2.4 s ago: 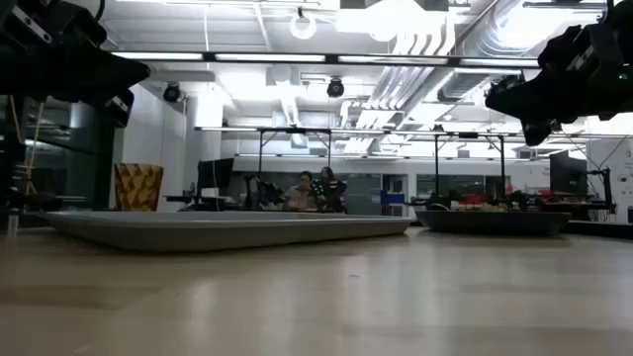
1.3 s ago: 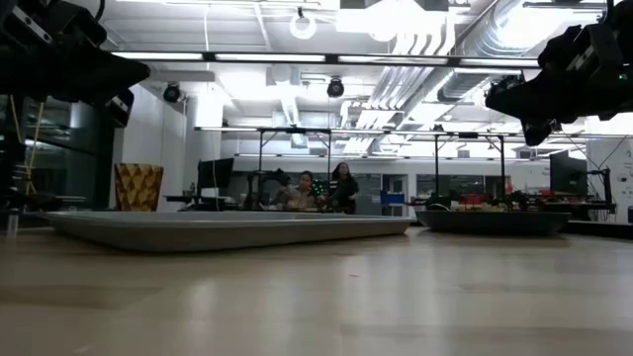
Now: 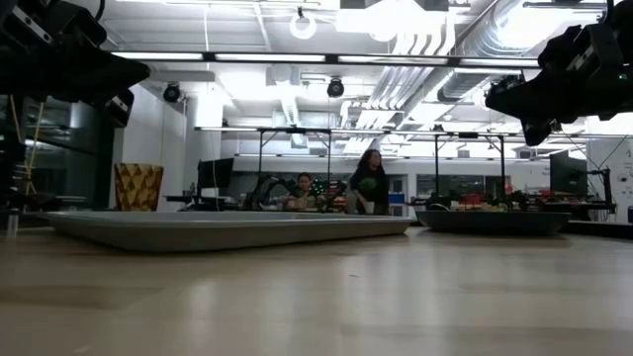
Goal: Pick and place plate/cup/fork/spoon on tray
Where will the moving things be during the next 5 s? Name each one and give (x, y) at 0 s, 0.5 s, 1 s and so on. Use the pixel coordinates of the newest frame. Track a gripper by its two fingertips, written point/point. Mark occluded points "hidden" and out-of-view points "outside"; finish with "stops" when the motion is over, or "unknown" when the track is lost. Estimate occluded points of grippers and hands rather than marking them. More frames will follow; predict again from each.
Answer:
robot's left gripper: (148, 72)/(148, 72) (148, 72)/(148, 72) (148, 72)/(148, 72) (148, 72)/(148, 72) (148, 72)/(148, 72) (148, 72)/(148, 72) (159, 69)/(159, 69) (177, 88)/(185, 89) (155, 146)/(171, 148) (150, 168)/(166, 170) (145, 181)/(160, 186)

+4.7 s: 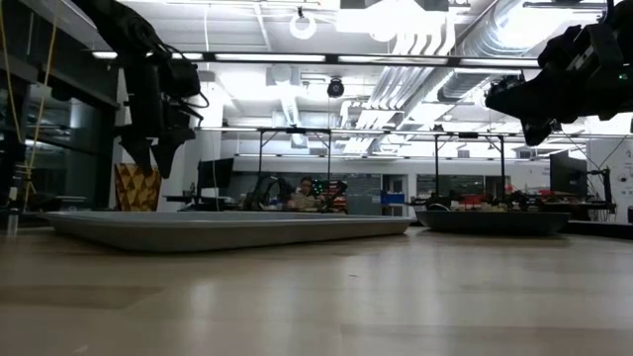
gold faceted cup: (139, 190) (139, 190) (156, 158) (135, 128) (107, 155) (109, 173) (112, 179) stops
robot's left gripper: (148, 175)/(164, 178) (148, 182)/(157, 185) (175, 147)/(175, 147) (156, 104)/(156, 104) (117, 146)/(117, 146) (123, 152)/(123, 152) (122, 163)/(123, 162) (145, 138)/(146, 132) (215, 54)/(218, 43) (265, 3)/outside (236, 3)/outside
robot's right gripper: (485, 105)/(485, 105) (485, 105)/(485, 105) (485, 105)/(485, 105) (485, 105)/(485, 105) (485, 105)/(485, 105) (485, 105)/(485, 105) (485, 105)/(485, 105) (485, 105)/(485, 105) (485, 105)/(485, 105) (485, 105)/(485, 105) (501, 7)/(501, 7)

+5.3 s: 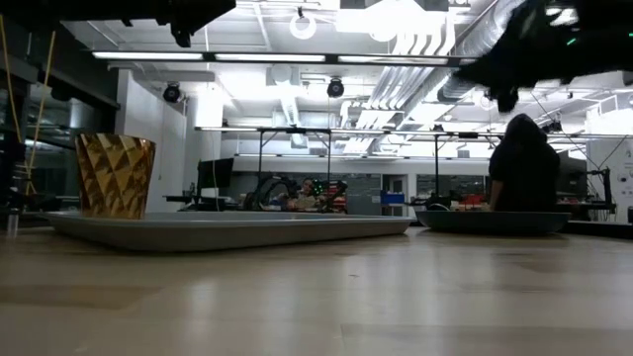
dark blue plate: (493, 222) (493, 222) (465, 206) (419, 179) (373, 152) (289, 204) (260, 215) stops
robot's left gripper: (236, 2)/outside (236, 4)/outside (237, 7)/outside (237, 6)/outside (237, 6)/outside (237, 6)/outside (237, 6)/outside (237, 6)/outside (237, 7)/outside (237, 15)/(234, 1) (237, 15)/(234, 2)
robot's right gripper: (445, 85)/(445, 87) (476, 204)/(481, 203) (484, 224)/(488, 216) (484, 218)/(484, 218) (382, 142)/(382, 142) (307, 220)/(307, 220) (281, 226)/(281, 226) (284, 223)/(281, 217) (346, 162)/(338, 159) (418, 100)/(412, 113) (416, 58)/(411, 78)

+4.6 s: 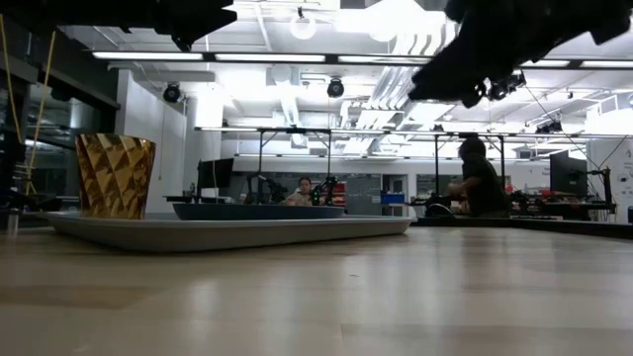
metal spoon with reddish handle: hidden hidden hidden hidden hidden hidden hidden hidden (450, 104) (363, 100) (349, 104)
robot's left gripper: (237, 15)/(234, 1) (237, 15)/(234, 2) (237, 15)/(234, 2) (237, 11)/outside (237, 11)/outside (237, 11)/outside (237, 11)/outside (237, 11)/outside (238, 13)/outside (280, 56)/(279, 35) (291, 83)/(298, 67)
robot's right gripper: (411, 78)/(408, 94) (439, 39)/(427, 70) outside outside outside outside outside outside (453, 115)/(453, 114) (355, 105)/(355, 105) (352, 112)/(352, 112)

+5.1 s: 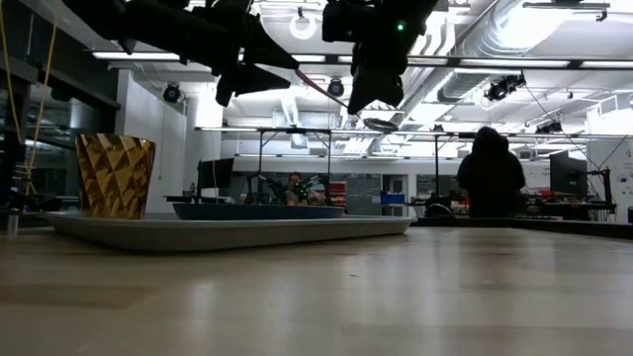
metal spoon with reddish handle: (348, 105) (341, 111) (341, 111) (329, 116) (318, 115) (314, 88) (310, 60) (314, 39) (345, 41) (363, 63) (359, 117)
robot's left gripper: (290, 84)/(298, 68) (295, 90)/(303, 72) (300, 92)/(307, 79) (302, 91)/(303, 90) (280, 87)/(280, 87) (237, 29)/(237, 29) (260, 34)/(260, 34) (261, 39)/(261, 39) (264, 50)/(265, 48) (254, 42)/(257, 34) (246, 15)/(244, 1)
robot's right gripper: (351, 112)/(351, 112) (342, 116)/(342, 116) (343, 117)/(343, 117) (342, 121)/(342, 121) (364, 96)/(366, 90) (360, 58)/(367, 68) (331, 34)/(337, 50) (331, 26)/(337, 43) (337, 43)/(338, 44) (374, 58)/(374, 59) (362, 128)/(362, 128)

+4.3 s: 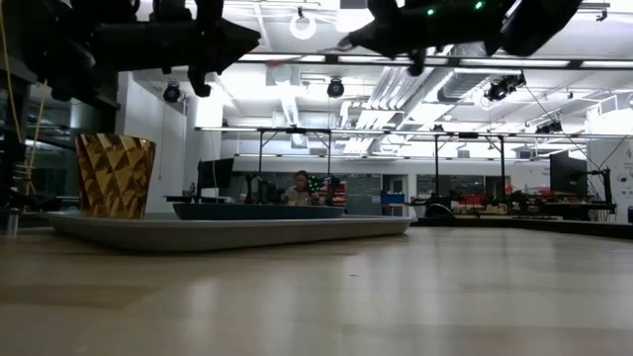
metal spoon with reddish handle: (364, 42) (360, 96) (357, 150) (353, 193) (345, 199) (336, 207) hidden hidden hidden hidden hidden
robot's left gripper: (259, 42)/(260, 37) (250, 26)/(250, 12) (246, 15)/(244, 1) (246, 62)/(246, 51) (245, 68)/(245, 57) (245, 68)/(245, 57) (245, 68)/(245, 57) (245, 71)/(244, 59) stops
robot's right gripper: (351, 39)/(351, 39) (379, 101)/(379, 101) (342, 150)/(342, 150) (334, 179)/(334, 179) (329, 188)/(329, 188) (314, 198)/(312, 198) (311, 201)/(309, 200) (305, 207)/(304, 206) (316, 202)/(315, 200) (345, 209)/(345, 209) (340, 214)/(340, 214)

